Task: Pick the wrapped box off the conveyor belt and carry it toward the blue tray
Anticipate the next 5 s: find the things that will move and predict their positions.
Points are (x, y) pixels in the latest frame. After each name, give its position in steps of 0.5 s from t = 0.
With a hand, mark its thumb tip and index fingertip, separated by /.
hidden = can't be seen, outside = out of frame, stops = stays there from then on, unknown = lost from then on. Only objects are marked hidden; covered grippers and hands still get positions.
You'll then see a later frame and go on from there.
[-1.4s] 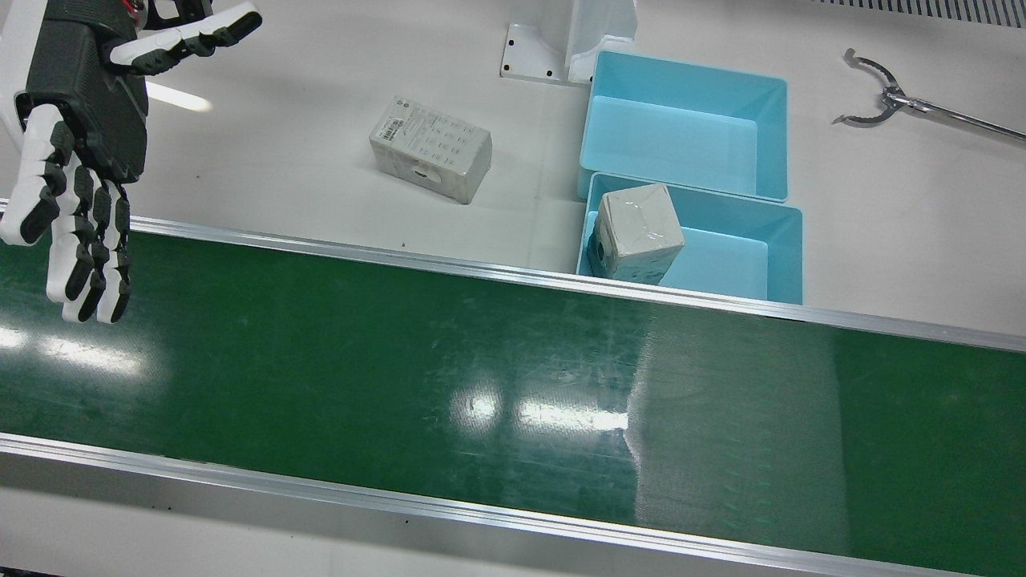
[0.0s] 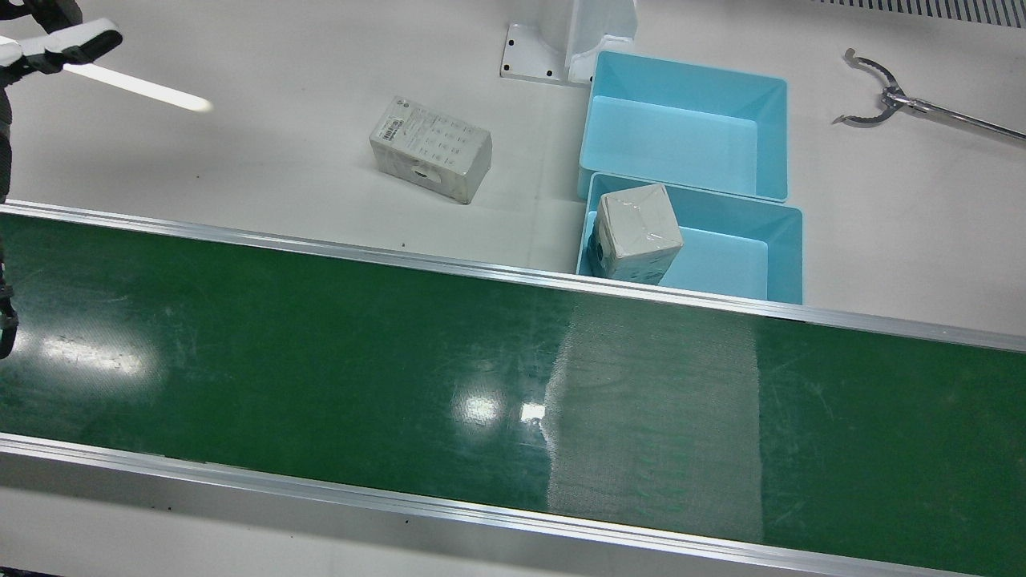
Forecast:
large white plastic-wrapped box: hidden hidden hidden hidden hidden (1021, 456) (1015, 456) (1006, 453) (993, 448) (977, 442) (958, 437)
white and black five-fingered robot hand: (119, 34)/(2, 351) (127, 60)/(5, 370) (135, 86)/(8, 389) (131, 100)/(8, 396) (112, 98)/(3, 386) (112, 105)/(1, 390) (139, 125)/(3, 416) (172, 151)/(23, 444) (208, 180)/(53, 473) (230, 190)/(81, 477) (245, 189)/(107, 466)

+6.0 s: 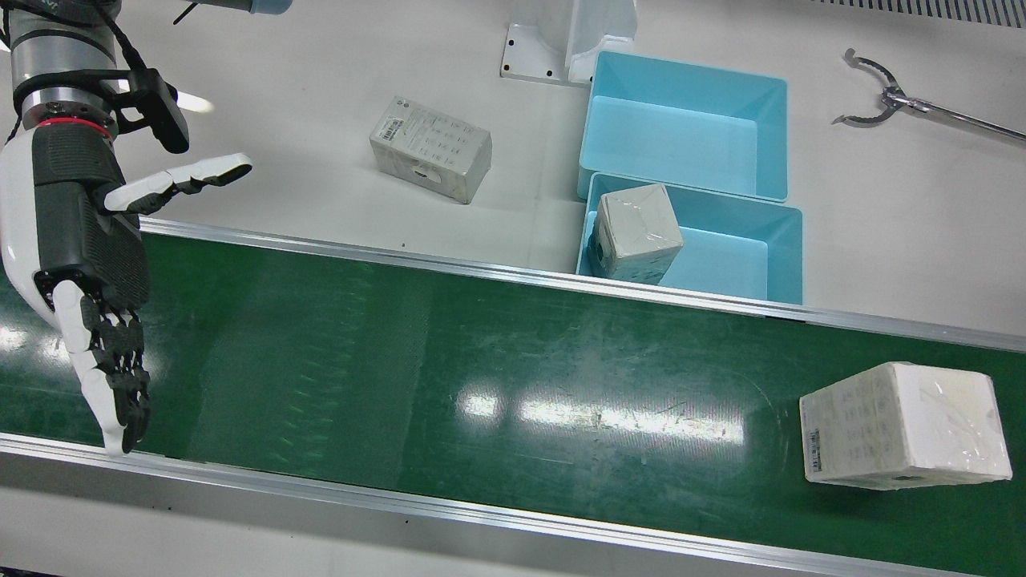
large white plastic-wrapped box: (904, 426) (871, 421) (837, 416) (802, 411) (768, 406) (735, 402) (701, 397) (667, 392) (634, 388) (601, 383) (567, 378)
white and black five-fingered robot hand: (250, 163)/(117, 450) (252, 174)/(123, 457) (254, 183)/(129, 465) (256, 191)/(134, 473) (257, 190)/(135, 471) (258, 186)/(135, 467) (270, 197)/(155, 471) (284, 211)/(180, 477) (299, 225)/(205, 482) (322, 236)/(235, 482) (345, 247)/(263, 481)

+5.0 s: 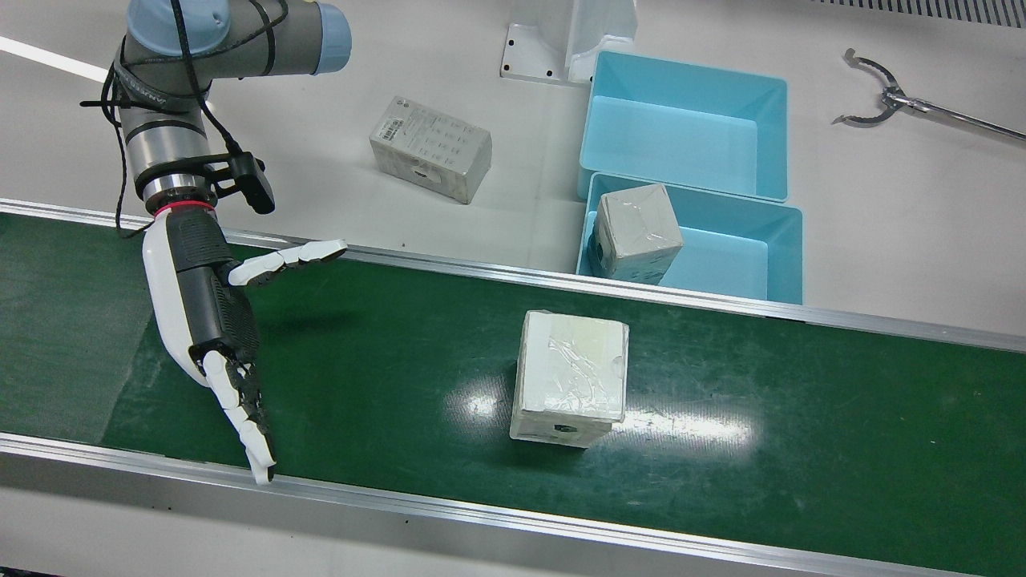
large white plastic-wrapped box: (569, 378) (533, 373) (497, 369) (461, 364) (428, 360) (396, 356) (365, 351) (343, 346) (371, 299) (408, 245) (490, 176)
white and black five-fingered robot hand: (345, 247)/(263, 481) (348, 247)/(267, 481) (352, 247)/(271, 481) (356, 247)/(276, 481) (366, 253)/(285, 483) (376, 258)/(294, 485) (383, 266)/(312, 475) (385, 280)/(357, 419) (400, 235)/(382, 365) (419, 179)/(403, 312) (492, 111)/(477, 242)

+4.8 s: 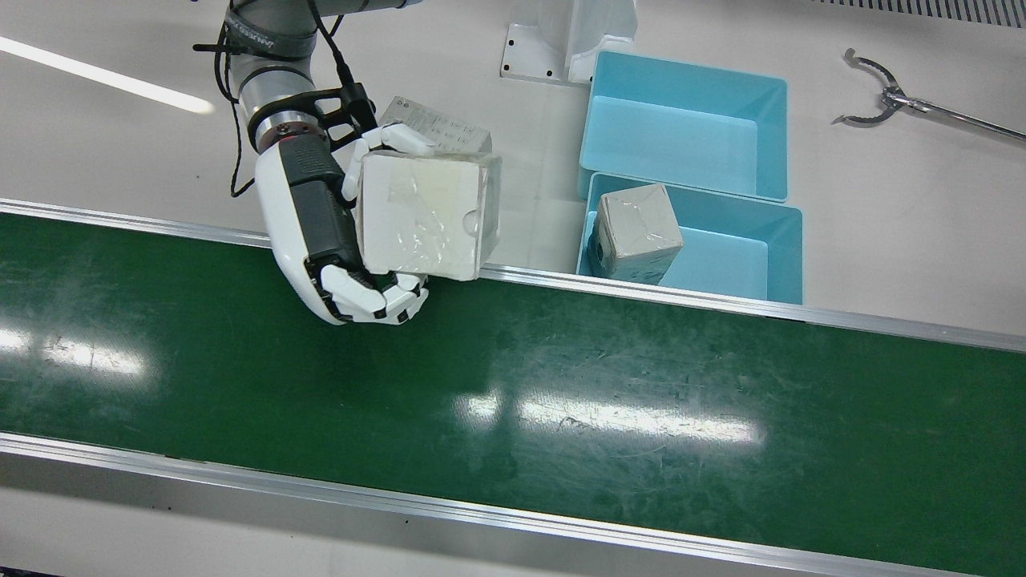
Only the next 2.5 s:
large white plastic-wrapped box: (428, 215) (566, 129) (639, 92) (677, 76) (691, 72) (699, 71)
white and black five-fingered robot hand: (430, 147)/(415, 282) (568, 66)/(552, 192) (643, 22)/(629, 144) (676, 1)/(673, 128) (671, 0)/(691, 143) (669, 0)/(702, 152)

